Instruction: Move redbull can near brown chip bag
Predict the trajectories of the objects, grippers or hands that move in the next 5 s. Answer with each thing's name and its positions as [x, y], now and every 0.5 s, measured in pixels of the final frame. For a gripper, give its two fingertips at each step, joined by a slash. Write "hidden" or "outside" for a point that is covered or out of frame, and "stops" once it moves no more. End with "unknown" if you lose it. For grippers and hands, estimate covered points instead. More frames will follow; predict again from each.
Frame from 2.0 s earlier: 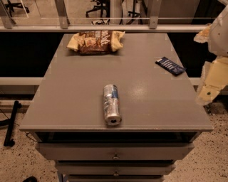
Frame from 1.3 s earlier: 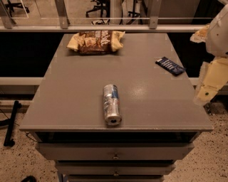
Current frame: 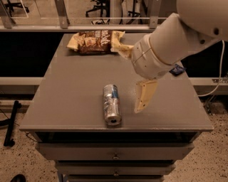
silver and blue Red Bull can: [112, 105] [112, 105] [112, 105] [112, 105] [112, 105] [112, 105] [112, 105] [106, 102] [104, 96] [104, 82] [106, 72]
robot gripper with yellow fingers: [112, 49]/[136, 112] [99, 65]/[133, 119] [86, 81]/[129, 126] [75, 94]/[127, 130] [71, 96]/[128, 122] [74, 97]/[128, 113] [83, 103]/[129, 111] [91, 101]/[118, 103] [93, 93]/[114, 94] [95, 78]/[115, 82] [97, 67]/[116, 73]

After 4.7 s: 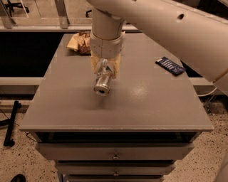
silver and blue Red Bull can: [104, 77] [106, 69] [108, 61] [115, 53] [118, 53] [118, 51] [118, 49] [118, 49] [116, 48] [115, 49] [115, 49]
robot gripper with yellow fingers: [95, 73]/[115, 78] [98, 64]/[116, 71] [100, 56]/[118, 63] [109, 48]/[123, 57] [115, 48]/[126, 59] [115, 45]/[125, 57] [115, 43]/[123, 55] [115, 42]/[123, 55] [114, 40]/[121, 54] [113, 33]/[125, 57] [112, 27]/[129, 60]

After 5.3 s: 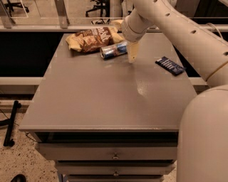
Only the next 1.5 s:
robot gripper with yellow fingers: [111, 23]/[131, 63] [128, 14]/[145, 60] [143, 12]/[151, 63] [154, 10]/[158, 63]

